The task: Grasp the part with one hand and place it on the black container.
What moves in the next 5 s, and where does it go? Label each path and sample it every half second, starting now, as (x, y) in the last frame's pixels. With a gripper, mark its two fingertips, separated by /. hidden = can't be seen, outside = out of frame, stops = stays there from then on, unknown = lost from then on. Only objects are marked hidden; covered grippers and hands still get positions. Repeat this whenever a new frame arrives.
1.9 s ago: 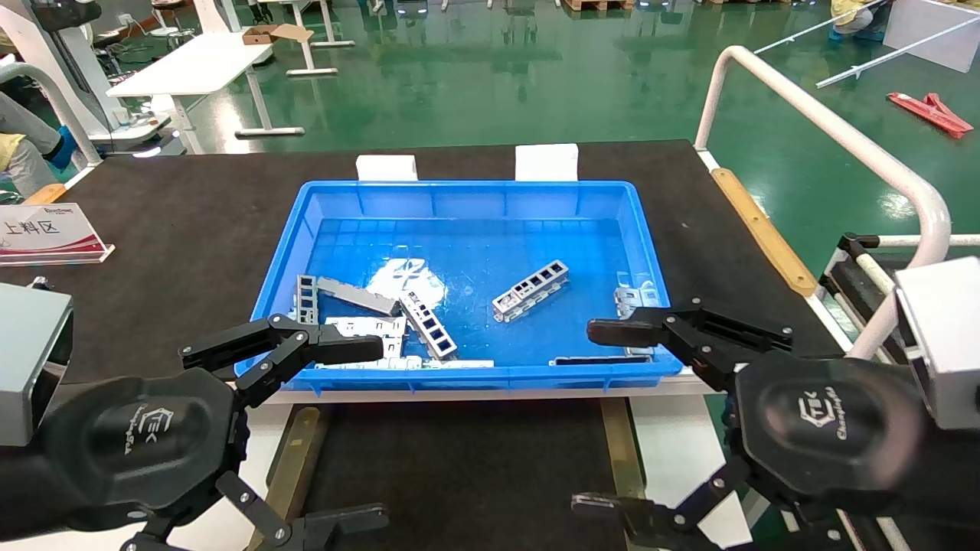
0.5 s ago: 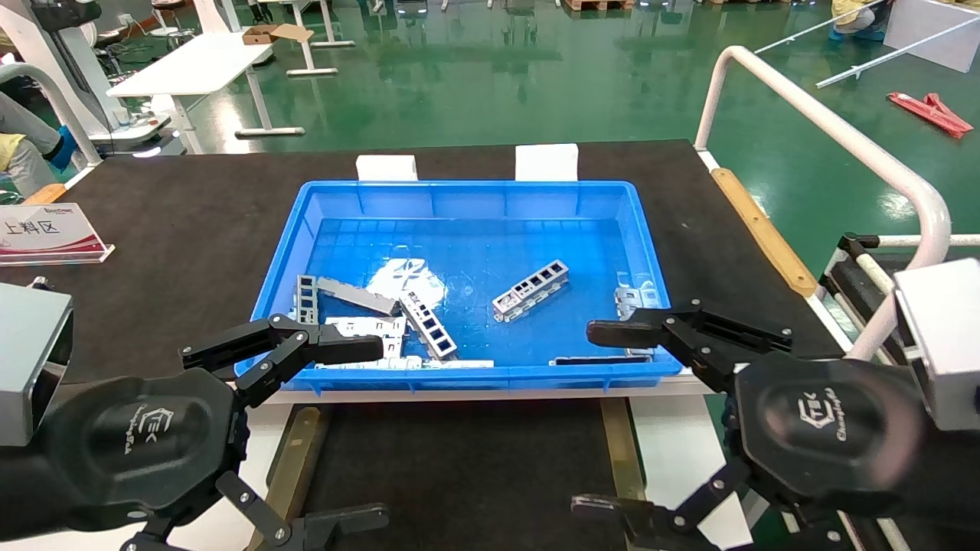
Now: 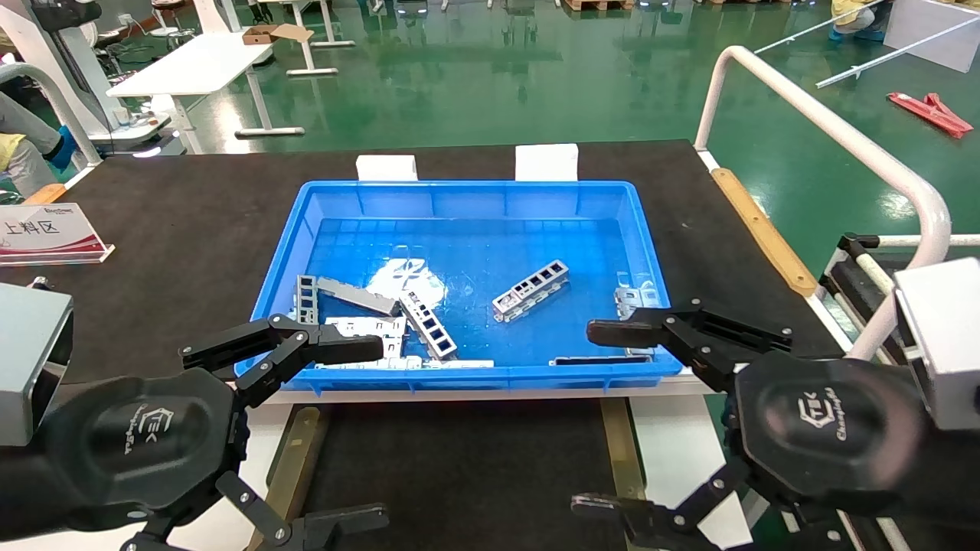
silver metal part with square holes: (530, 291) (530, 291) (530, 291) (530, 291) (530, 291) (530, 291) (530, 291) (530, 291) (530, 291) (530, 287) (531, 269)
robot's left gripper: (371, 494)/(369, 360) (370, 492)/(369, 359) (391, 443)/(378, 331) (458, 377)/(433, 291) (511, 304)/(479, 242) (546, 285)/(511, 237) (529, 301)/(495, 258) (525, 308)/(490, 269) (518, 314)/(488, 282) (512, 307)/(496, 292) (511, 294)/(503, 287)
robot's right gripper: (637, 490)/(638, 355) (637, 489)/(638, 355) (637, 489)/(638, 355) (637, 489)/(638, 355) (637, 489)/(638, 355) (637, 489)/(638, 355) (637, 489)/(638, 355) (636, 488)/(638, 356) (626, 472)/(629, 365) (613, 439)/(615, 388) (610, 418)/(611, 406)

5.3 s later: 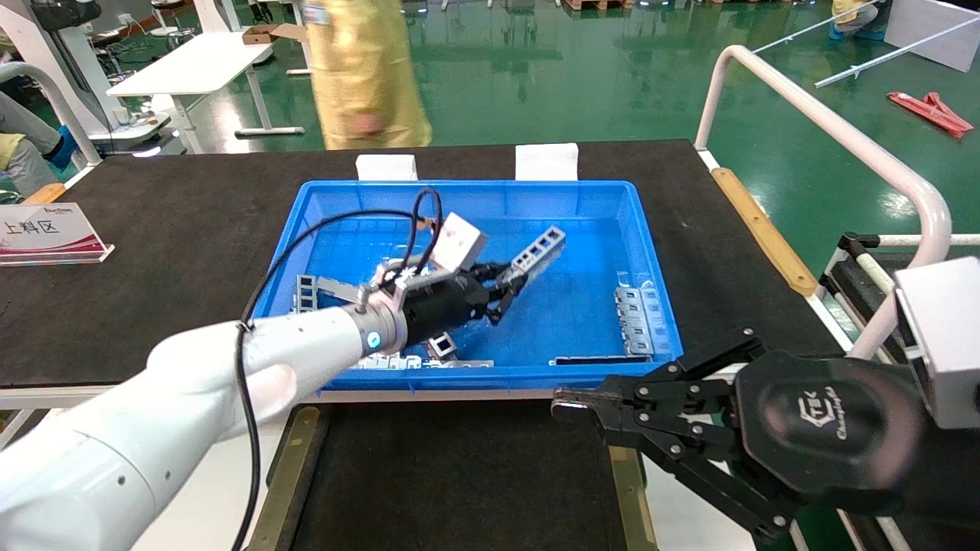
silver metal part with square holes: (531, 259) (551, 230) (553, 265) (537, 366) (518, 480) (496, 492) (487, 464) (488, 451) (490, 447) (492, 450) (496, 455)
robot's left gripper: (513, 274)/(505, 267) (526, 252)/(518, 243) (512, 289)/(506, 277) (499, 399)/(493, 385) (482, 503)/(475, 491) (476, 512)/(466, 505) (476, 488)/(466, 485) (483, 465)/(474, 466) (486, 470)/(477, 471) (487, 474)/(474, 476) (493, 475)/(465, 475)
robot's right gripper: (610, 416)/(611, 409) (610, 416)/(611, 409) (610, 416)/(611, 409) (610, 416)/(611, 409) (610, 416)/(611, 409) (610, 416)/(611, 409) (610, 416)/(611, 409) (610, 416)/(611, 409) (610, 416)/(611, 409) (610, 421)/(611, 404) (615, 445)/(617, 384)

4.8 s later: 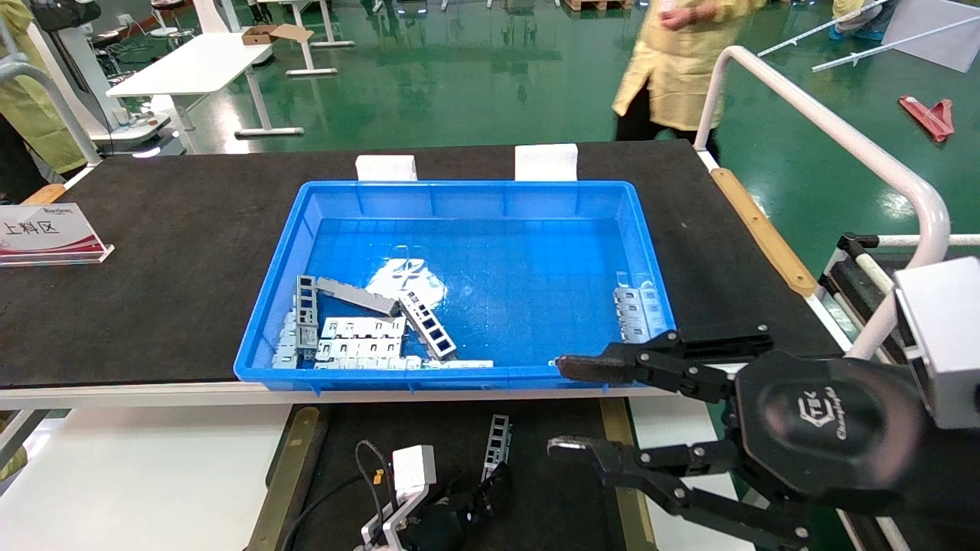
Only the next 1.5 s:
robot's left gripper: (491, 474)/(470, 475) (491, 486)/(452, 479) (468, 531)/(421, 506) outside/(396, 513)
robot's right gripper: (612, 433)/(614, 393) (623, 465)/(625, 369) (635, 486)/(636, 357) (637, 489)/(638, 355)

